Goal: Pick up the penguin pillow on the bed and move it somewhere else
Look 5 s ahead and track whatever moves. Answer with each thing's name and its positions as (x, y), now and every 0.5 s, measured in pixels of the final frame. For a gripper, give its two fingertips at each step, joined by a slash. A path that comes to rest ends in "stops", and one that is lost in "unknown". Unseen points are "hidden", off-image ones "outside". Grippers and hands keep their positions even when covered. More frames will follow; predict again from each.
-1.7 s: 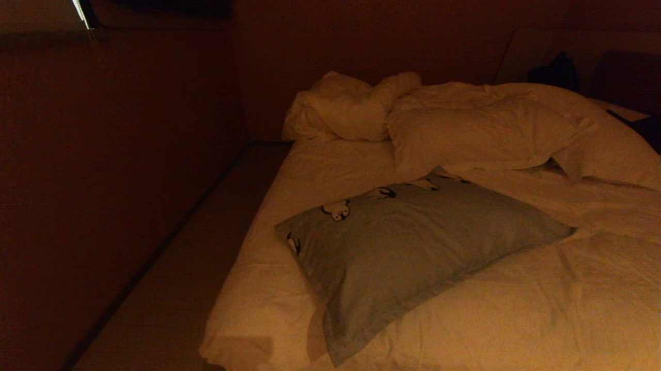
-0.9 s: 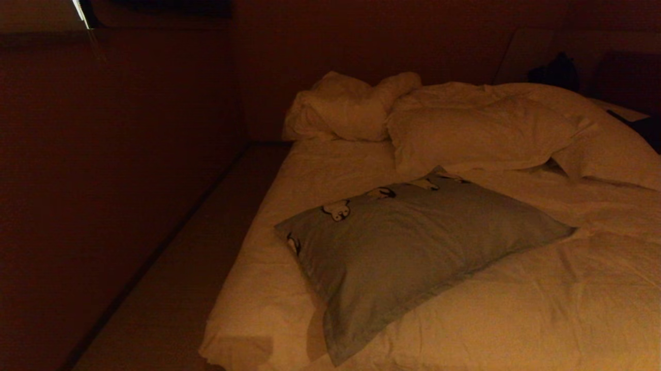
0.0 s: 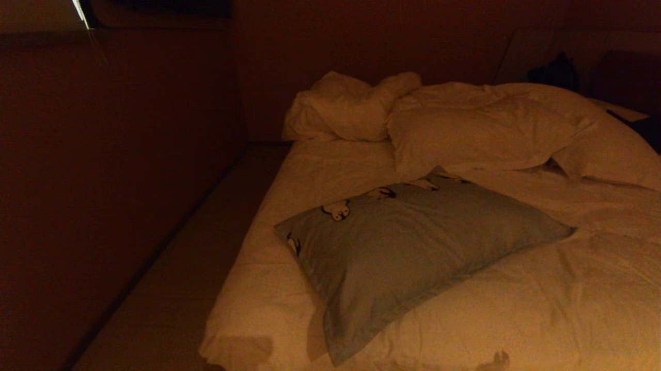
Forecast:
grey penguin-print pillow: (405, 243) (405, 243) (405, 243) (405, 243) (405, 243) (406, 242) (408, 239) (411, 236) (417, 232) (430, 225) (465, 211)
robot's right gripper: outside (571, 249)/(571, 249) (483, 194)/(483, 194) (432, 206)/(452, 209) (427, 220)/(460, 219) (417, 244)/(453, 239) (410, 256)/(443, 250) (420, 249)/(437, 246) (436, 227)/(436, 227) (451, 194)/(452, 194) (499, 152)/(500, 152)

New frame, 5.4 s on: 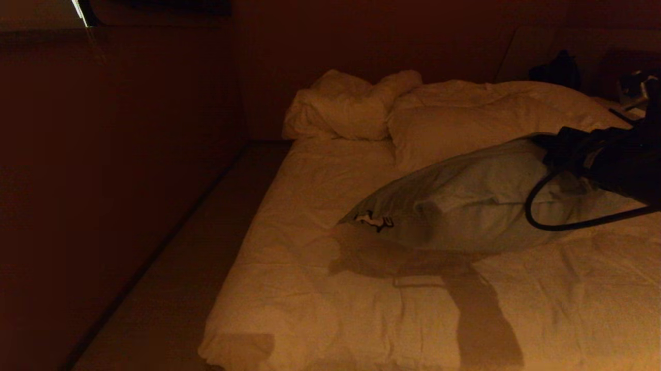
grey penguin-print pillow: (494, 199) (495, 195) (496, 192) (504, 191) (511, 190) (517, 188) (526, 183) (536, 179) (547, 174) (559, 169) (576, 161)
robot's right gripper: (530, 134)/(530, 134) (534, 131)/(535, 131) (538, 130)/(539, 130) (547, 127)/(547, 128) (551, 127)/(552, 127) (557, 124)/(557, 125) (565, 121)/(566, 122) (580, 117)/(581, 117) (585, 114)/(586, 115) (603, 108)/(604, 108) (646, 102)/(647, 102)

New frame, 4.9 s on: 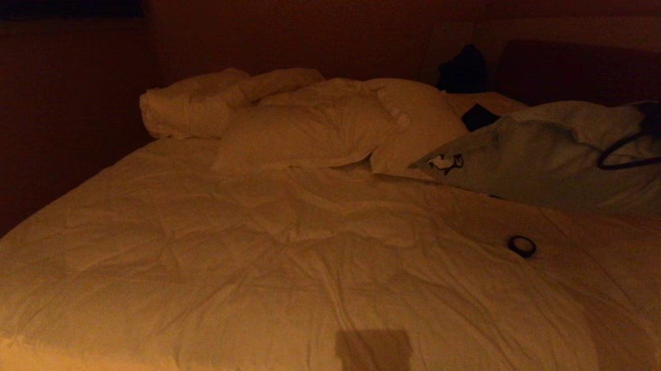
grey penguin-print pillow: (571, 160) (590, 164) (576, 167) (555, 186) (540, 207) (544, 222) (556, 234) stops
robot's right gripper: (635, 102)/(636, 102) outside (635, 105)/(636, 106) (594, 127)/(594, 128) (559, 159)/(560, 159) (563, 142)/(586, 145) (608, 90)/(648, 96) (619, 99)/(638, 105) (633, 220)/(633, 220) (629, 308)/(637, 315) (625, 271)/(646, 300)

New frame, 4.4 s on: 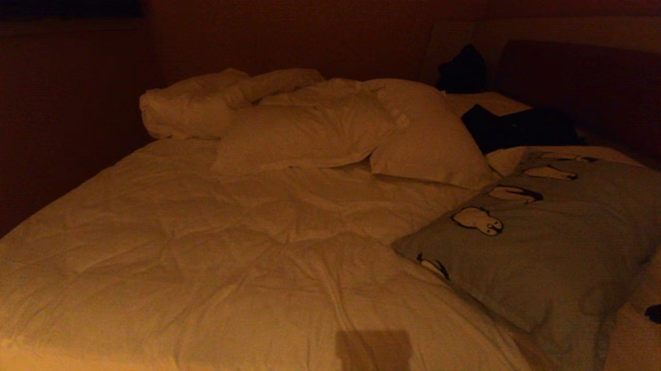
robot's right gripper: (635, 305)/(637, 307) (625, 279)/(645, 306) (613, 260)/(630, 294) (620, 255)/(640, 291) (620, 242)/(639, 277) (613, 238)/(629, 272) (617, 232)/(627, 267) (613, 234)/(622, 268) (590, 234)/(601, 265) (569, 232)/(581, 259) (572, 241)/(577, 252)

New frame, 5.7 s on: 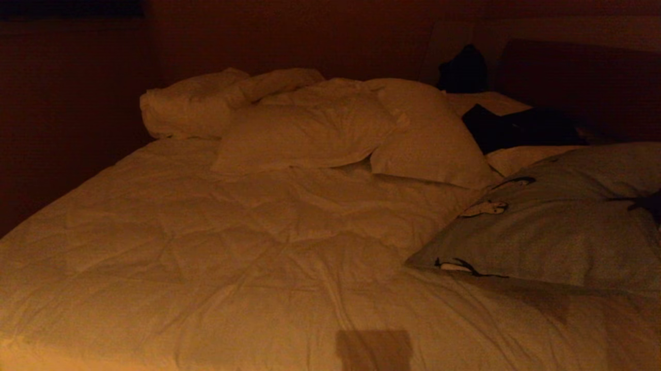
grey penguin-print pillow: (572, 218) (579, 187) (582, 164) (574, 162) (566, 170) (563, 176) (565, 179) (574, 182) (580, 182) stops
robot's right gripper: (603, 197)/(603, 198) (631, 141)/(632, 142) (631, 130)/(631, 131) (620, 127)/(620, 128) (594, 134)/(595, 135) (579, 144)/(579, 145) (578, 147)/(579, 147) (590, 152)/(590, 153) (600, 151)/(600, 151) stops

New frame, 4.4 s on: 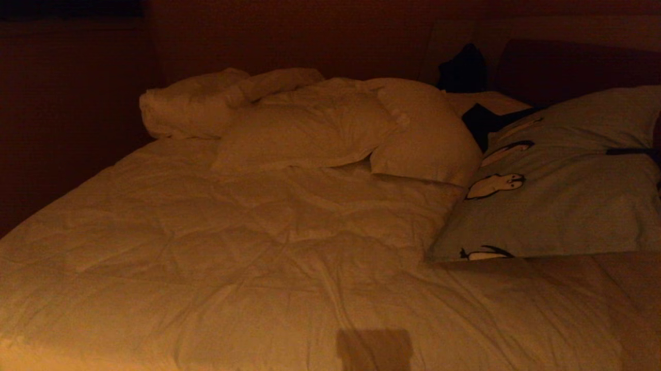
grey penguin-print pillow: (582, 179) (581, 182) (580, 184) (578, 186) (578, 186) (578, 186) (575, 191) (570, 203) (565, 214) (562, 221) (562, 221)
robot's right gripper: (605, 147)/(605, 147) (604, 148)/(604, 149) (601, 151)/(601, 151) (598, 155)/(598, 155) (598, 155)/(598, 155) (598, 156)/(597, 156) (598, 155)/(598, 156) (598, 155)/(598, 156) (599, 152)/(597, 159) (609, 136)/(605, 150) (637, 93)/(630, 120)

